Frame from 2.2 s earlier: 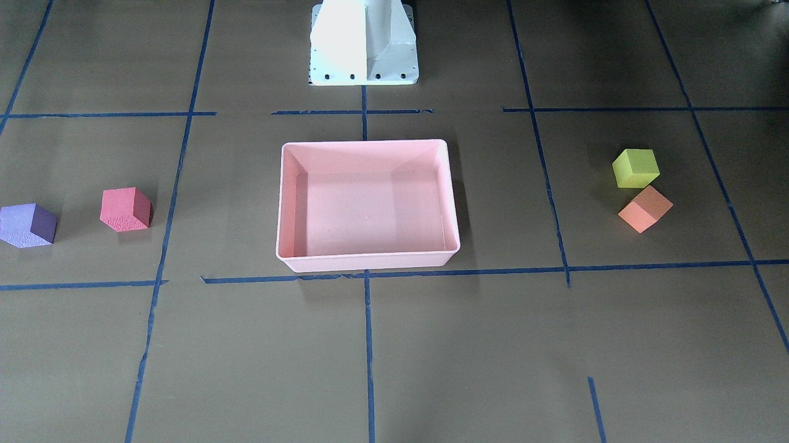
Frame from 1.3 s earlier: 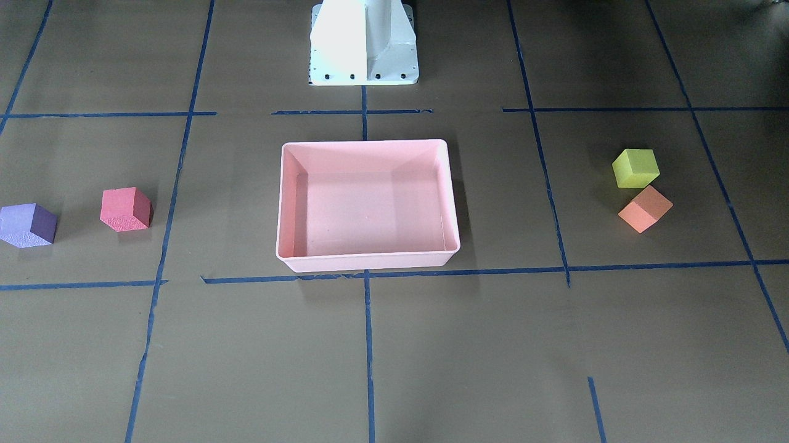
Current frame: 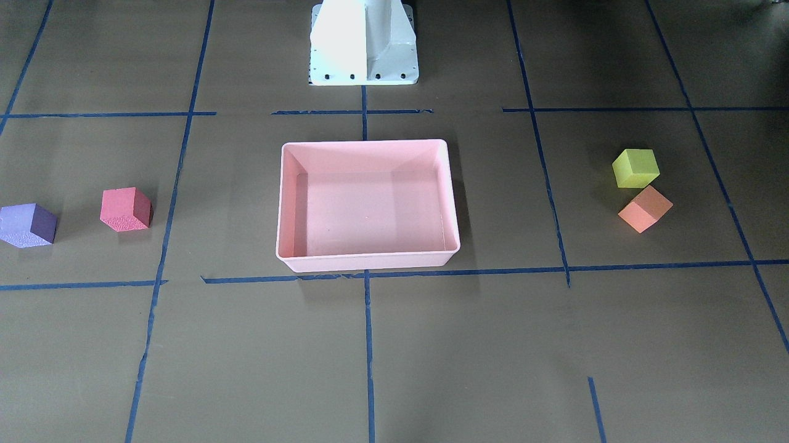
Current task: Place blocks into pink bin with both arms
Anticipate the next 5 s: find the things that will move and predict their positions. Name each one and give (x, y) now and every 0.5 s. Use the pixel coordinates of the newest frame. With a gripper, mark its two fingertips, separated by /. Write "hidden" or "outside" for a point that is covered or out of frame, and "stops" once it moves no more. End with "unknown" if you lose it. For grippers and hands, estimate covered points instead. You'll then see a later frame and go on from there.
purple block: (27, 225) (27, 225) (27, 225) (27, 225) (27, 225) (27, 225) (27, 225) (51, 203) (75, 180) (167, 185) (263, 191)
robot's left gripper: outside outside outside outside outside outside outside outside outside outside/(783, 148) (778, 171)/(733, 162)
robot's right gripper: outside outside outside (19, 219)/outside (31, 222)/outside (41, 225)/outside (44, 227)/outside (46, 222)/(13, 228) (86, 180)/(50, 186) (221, 149)/(187, 153) (319, 154)/(289, 156)

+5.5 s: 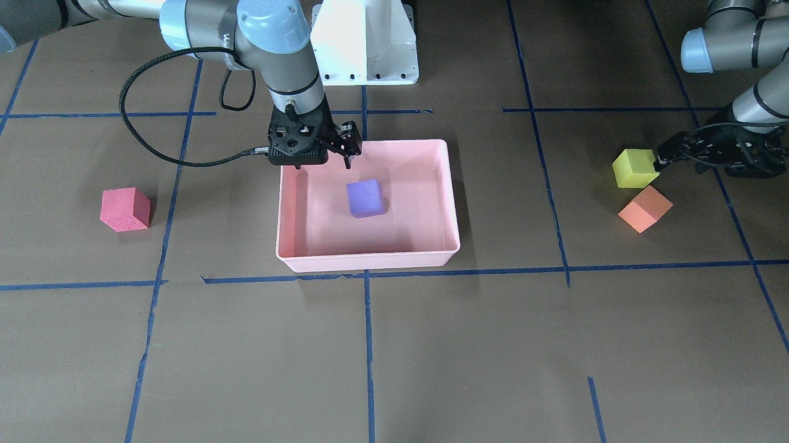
yellow block: (635, 169) (634, 169) (634, 169) (608, 168) (528, 166) (449, 163) (417, 169) (415, 177) (411, 178) stops
robot's left gripper: (695, 173)/(656, 171) (664, 169)/(628, 171) (650, 168)/(614, 169) (629, 171)/(606, 170) (547, 151)/(525, 147) (442, 152)/(418, 147) (417, 177)/(393, 173) (429, 171)/(391, 165) (429, 167)/(388, 159) (429, 162)/(387, 153) (454, 156)/(412, 146)
robot's right gripper: (346, 164)/(300, 165) (320, 143)/(274, 146) (306, 140)/(259, 142) (284, 138)/(239, 139) (221, 136)/(175, 134) (163, 150)/(113, 146) (119, 165)/(66, 165) (122, 190)/(69, 196) (130, 206)/(81, 214) (142, 207)/(95, 214) (150, 205)/(105, 213)

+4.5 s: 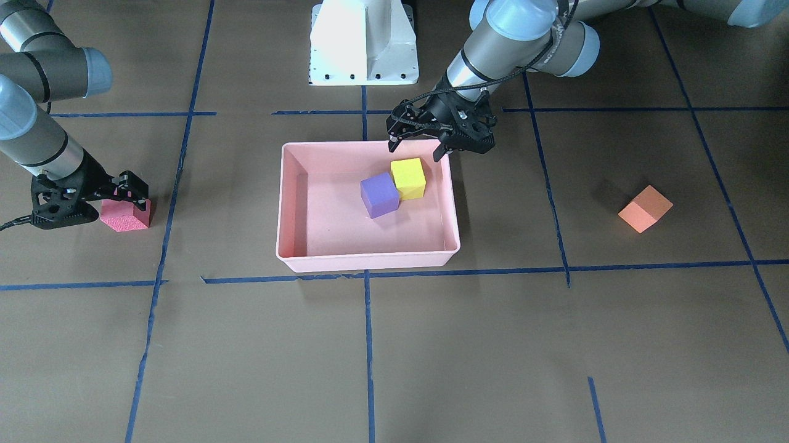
pink-red block: (126, 209) (135, 206) (144, 203) (218, 189) (293, 175) (326, 178) (336, 192) (345, 205) stops
robot's left gripper: (429, 162)/(388, 152) (457, 157)/(415, 146) (539, 171)/(498, 161) (635, 188)/(589, 177) (702, 209)/(654, 198) (710, 219)/(662, 208) (691, 217)/(647, 202) (679, 218)/(641, 193) (673, 222)/(636, 195) (659, 222)/(625, 195) (654, 224)/(620, 198)
robot's right gripper: (143, 207)/(96, 214) (150, 205)/(105, 213) (163, 200)/(133, 206) (255, 181)/(226, 184) (330, 165)/(302, 165) (346, 171)/(315, 170) (352, 168)/(309, 168) (336, 156)/(293, 157) (316, 152)/(272, 154) (311, 153)/(267, 155) (305, 155)/(261, 157)

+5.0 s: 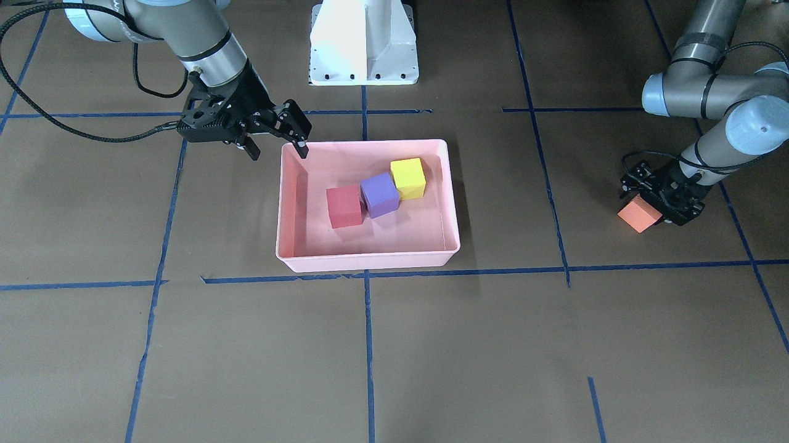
orange block: (644, 209) (591, 206) (530, 211) (464, 220) (397, 228) (374, 230) stops
robot's left gripper: (653, 224)/(620, 198) (613, 217)/(590, 202) (496, 200)/(472, 186) (409, 183)/(383, 172) (420, 191)/(379, 172) (455, 185)/(412, 166) (523, 155)/(482, 136) (636, 141)/(592, 126) (757, 131)/(703, 119) outside/(776, 94) outside/(778, 85)
robot's right gripper: (304, 154)/(260, 156) (267, 142)/(223, 145) (204, 139)/(158, 144) (184, 142)/(137, 146) (177, 141)/(131, 144) (148, 138)/(101, 141) (67, 129)/(17, 136) outside outside outside outside

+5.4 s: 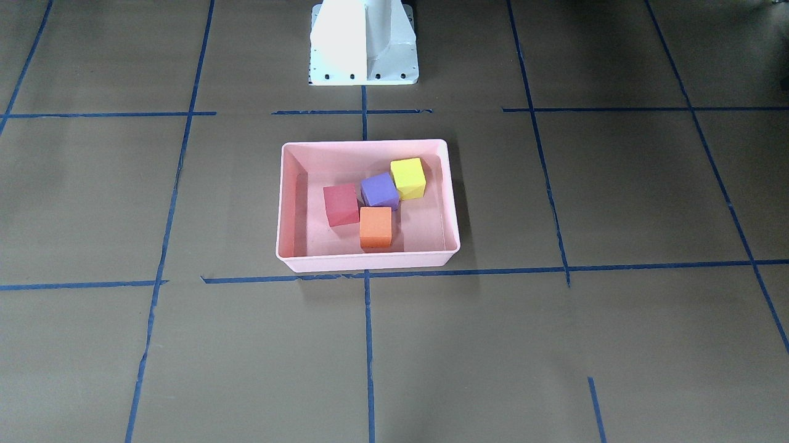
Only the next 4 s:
robot's left gripper: outside/(779, 89) outside/(780, 92) outside/(781, 93) outside/(783, 90) outside stops

